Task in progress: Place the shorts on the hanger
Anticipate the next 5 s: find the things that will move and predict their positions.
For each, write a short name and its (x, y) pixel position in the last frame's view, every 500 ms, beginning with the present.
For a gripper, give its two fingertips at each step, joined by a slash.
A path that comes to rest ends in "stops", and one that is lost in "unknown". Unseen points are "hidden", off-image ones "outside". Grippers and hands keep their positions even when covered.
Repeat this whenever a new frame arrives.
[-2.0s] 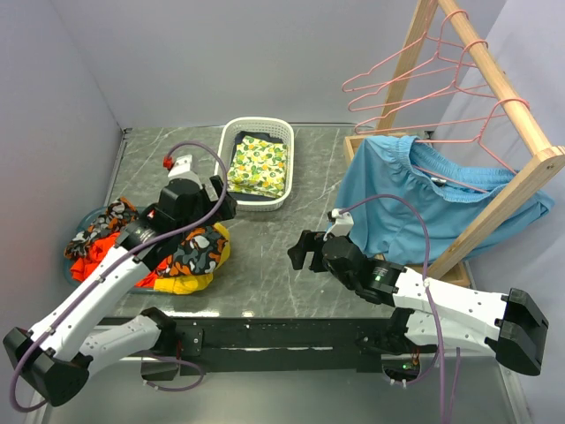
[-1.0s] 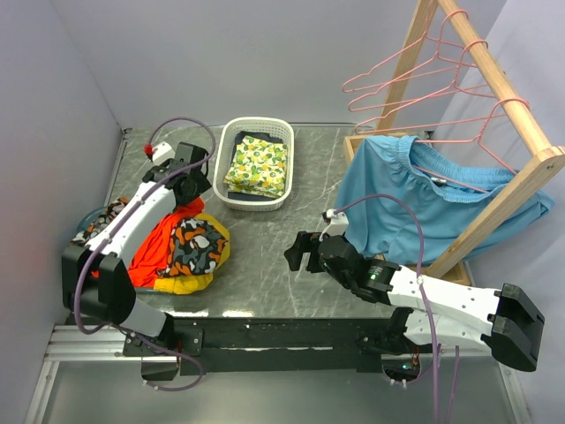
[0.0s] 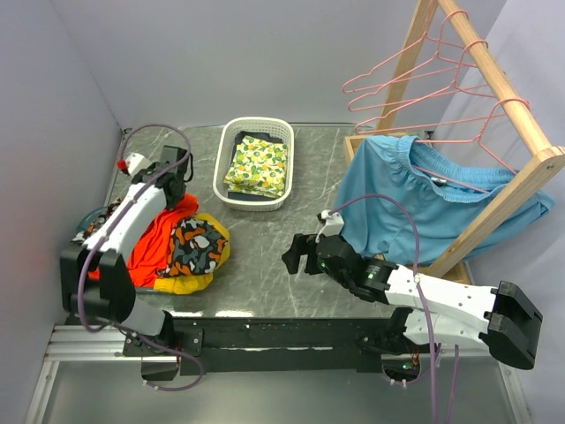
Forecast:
orange shorts: (141, 243) (133, 230) (121, 195) (133, 171) (148, 157) (200, 212) (227, 237) (229, 240) (229, 240) (229, 240) (230, 235)
robot's left gripper: (167, 200)/(167, 200) (121, 156)/(121, 156) (84, 108)/(84, 108) (75, 67)/(75, 67) (104, 45)/(104, 45) (245, 167)/(245, 167) (236, 213)/(260, 212) (228, 195)/(247, 197) (229, 205)/(245, 210) (224, 206)/(235, 209) (222, 202)/(222, 202)
robot's right gripper: (283, 256)/(309, 253) (225, 244)/(249, 236) (196, 247)/(217, 240) (181, 239)/(203, 230) (210, 203)/(235, 193) (262, 200)/(290, 194) (287, 246)/(314, 243) (294, 253)/(318, 257) (288, 253)/(310, 258) (288, 258)/(301, 261) (292, 263)/(292, 263)

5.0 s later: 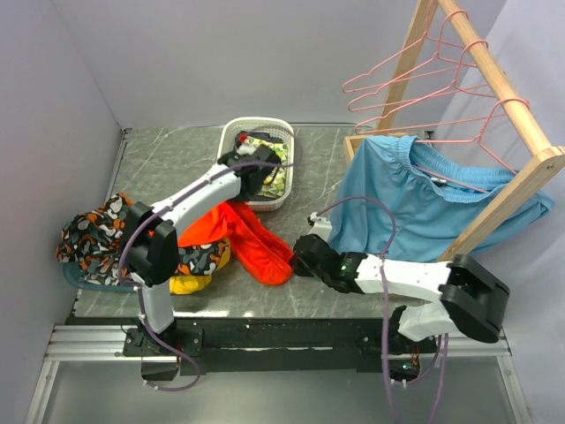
orange shorts: (230, 235) (227, 185) (263, 190) (284, 219) (284, 234) (283, 247) stops
robot's left gripper: (222, 197)/(222, 197) (202, 104)/(202, 104) (226, 80)/(226, 80) (247, 182)/(247, 182) (234, 200)/(262, 196) (301, 96)/(319, 104) (345, 106)/(355, 117) (355, 110)/(362, 121) (359, 121)/(365, 131) (370, 122)/(375, 133) (370, 137)/(372, 142)
robot's right gripper: (291, 262)/(291, 262) (297, 196)/(297, 196) (344, 158)/(344, 158) (330, 220)/(330, 220) (324, 251)/(324, 251) (314, 262)/(314, 262) (311, 263)/(311, 263) (310, 264)/(310, 264) stops

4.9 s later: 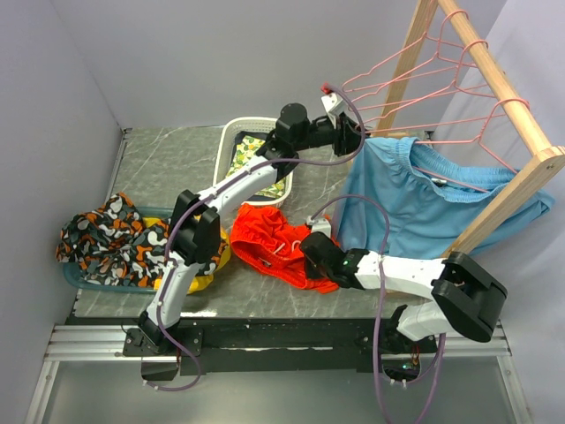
pink wire hanger: (439, 97) (439, 97) (444, 96) (450, 95) (447, 79) (414, 83) (340, 107) (266, 142) (250, 165) (255, 174) (260, 176)
robot's left gripper: (370, 135)/(373, 141) (373, 129)/(375, 136) (374, 135)/(374, 135) (374, 131)/(374, 131) (371, 124)/(371, 124) (340, 134)/(340, 134) (281, 159)/(281, 159) (217, 201)/(217, 201) (210, 221)/(210, 221) (214, 223)/(214, 223) (217, 225)/(217, 225)
robot's right gripper: (308, 268)/(308, 268) (307, 268)/(307, 268) (307, 268)/(307, 268) (307, 268)/(307, 268) (307, 268)/(307, 268) (308, 267)/(308, 267) (308, 265)/(308, 265) (291, 261)/(307, 256) (273, 169)/(296, 166) (251, 145)/(273, 143) (248, 115)/(262, 117)

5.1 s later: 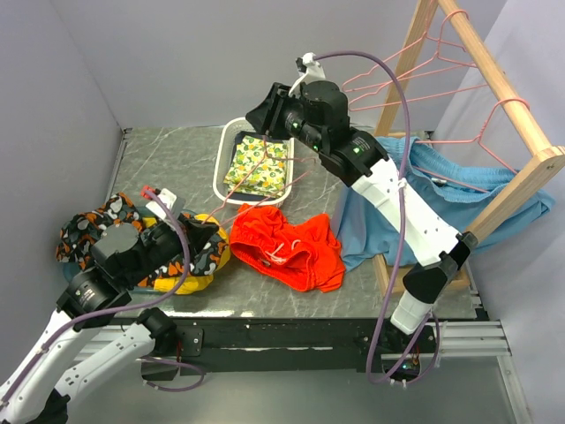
orange shorts: (288, 248) (288, 248) (288, 248) (288, 248) (288, 248) (288, 248) (288, 248) (287, 248) (285, 247) (285, 245) (283, 231)
pink wire hanger: (260, 177) (252, 194) (243, 214) (233, 217) (231, 217) (226, 222) (220, 229) (220, 245) (228, 265) (237, 266) (235, 251)
robot's left gripper: (217, 225)/(217, 225) (211, 217)/(227, 226) (214, 195)/(237, 203) (230, 186)/(249, 190) (237, 179)/(247, 181) (235, 181)/(236, 181) (229, 185)/(229, 185) (235, 215)/(236, 215) (250, 241)/(250, 241) (264, 245)/(264, 245) (257, 217)/(258, 218)
robot's right gripper: (248, 115)/(260, 117) (256, 126)/(256, 126) (236, 151)/(237, 151) (227, 150)/(228, 150) (223, 153)/(224, 153) (212, 165)/(237, 162) (242, 188)/(272, 183) (302, 252)/(319, 251) (301, 268)/(316, 267) (307, 251)/(307, 251) (275, 193)/(275, 193)

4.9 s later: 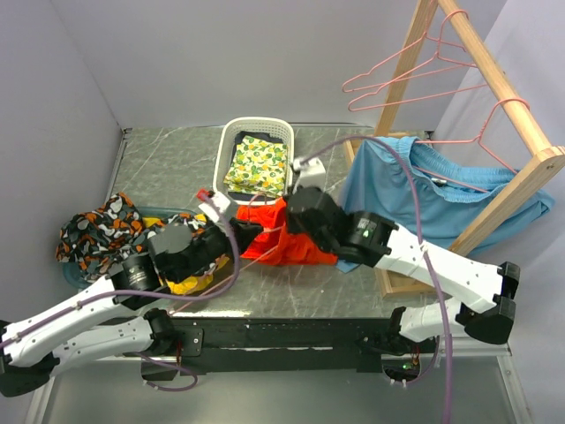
orange shorts: (285, 233) (276, 222) (267, 211) (264, 217) (268, 201) (266, 196) (268, 190) (270, 188) (270, 182) (269, 183) (266, 194)
pink wire hanger: (237, 254) (227, 240) (217, 226) (220, 226) (230, 213) (231, 205) (230, 199) (242, 191) (244, 180) stops
robot's left gripper: (261, 226)/(262, 226) (235, 186)/(235, 187) (228, 188)/(229, 188) (230, 185)/(230, 185) (229, 180)/(229, 180) (227, 174)/(227, 174) (223, 167)/(223, 167) (236, 164)/(236, 164) (235, 144)/(235, 144) (244, 142)/(245, 142) (247, 153)/(247, 153)
robot's right gripper: (286, 209)/(286, 209) (252, 150)/(252, 150) (251, 152)/(251, 152) (226, 178)/(232, 172) (273, 184)/(297, 177) (252, 220)/(271, 217) (241, 222)/(256, 222) (248, 242)/(248, 242) (255, 253)/(255, 253) (257, 246)/(257, 246) (265, 215)/(265, 215)

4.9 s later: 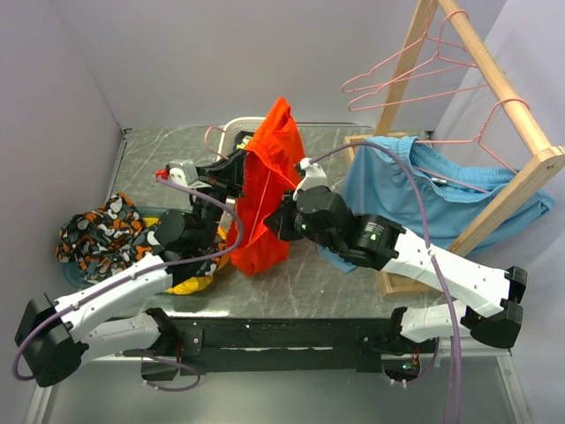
orange shorts: (267, 189) (258, 225) (241, 248) (238, 254) (239, 257) (242, 258) (248, 238) (258, 230) (264, 219) (266, 214) (262, 212)
pink wire hanger: (247, 178) (252, 190) (241, 205) (234, 211) (236, 215) (238, 212) (246, 187) (260, 180) (263, 171) (264, 167) (259, 163)
robot's left gripper: (243, 150)/(243, 150) (258, 159)/(259, 159) (251, 179)/(251, 179) (248, 185)/(248, 185) (252, 193)/(252, 193) (251, 187)/(251, 187) (251, 160)/(252, 160) (270, 152)/(270, 152) (273, 144)/(273, 144) (273, 137)/(280, 137) (248, 127)/(284, 133)
robot's right gripper: (267, 220)/(267, 220) (262, 204)/(266, 203) (270, 204)/(288, 199) (277, 198)/(277, 198) (276, 189)/(293, 186) (253, 180)/(263, 178) (234, 239)/(250, 233) (218, 230)/(240, 224) (223, 230)/(230, 228) (230, 225)/(232, 225) (222, 216)/(225, 216)

